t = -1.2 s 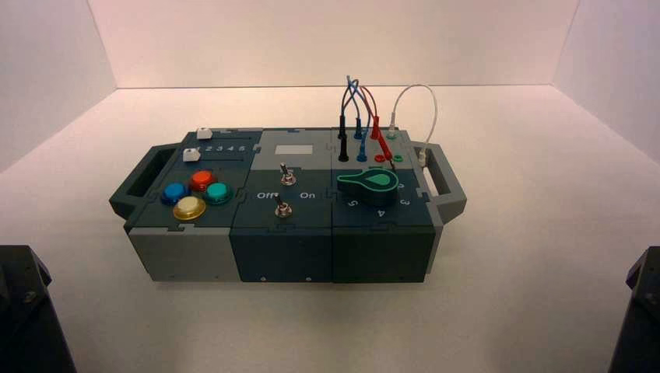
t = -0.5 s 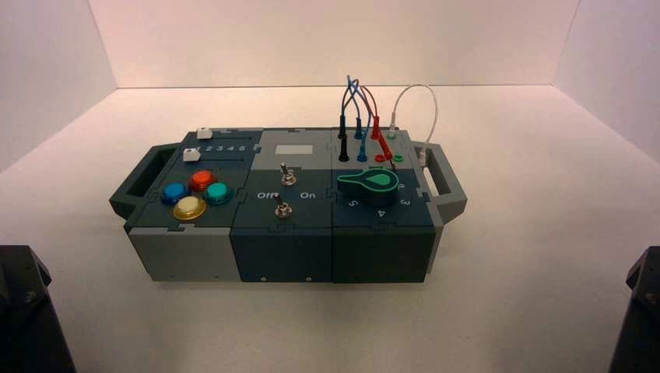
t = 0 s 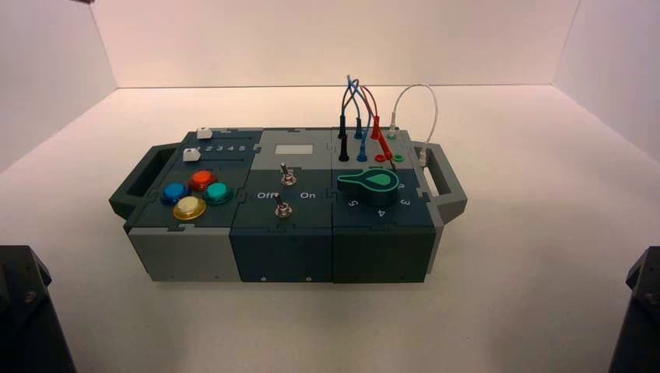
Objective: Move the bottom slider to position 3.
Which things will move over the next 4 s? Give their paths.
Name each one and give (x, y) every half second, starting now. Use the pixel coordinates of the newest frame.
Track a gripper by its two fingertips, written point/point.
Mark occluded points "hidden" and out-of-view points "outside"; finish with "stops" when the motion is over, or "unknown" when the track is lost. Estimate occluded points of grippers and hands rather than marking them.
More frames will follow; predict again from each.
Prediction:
white slider knob: (191, 155) (191, 155) (191, 155) (191, 155) (192, 155) (193, 155) (200, 155) (211, 155) (211, 155)
robot's left gripper: outside (96, 51)/(96, 51) (133, 102)/(133, 102) (170, 128)/(170, 128) (176, 145)/(176, 145) (185, 147)/(185, 147) (193, 152)/(193, 152) (201, 154)/(201, 154) (200, 151)/(200, 151)
robot's right gripper: outside (411, 19)/(411, 19) (367, 58)/(367, 58) (355, 62)/(355, 62) stops

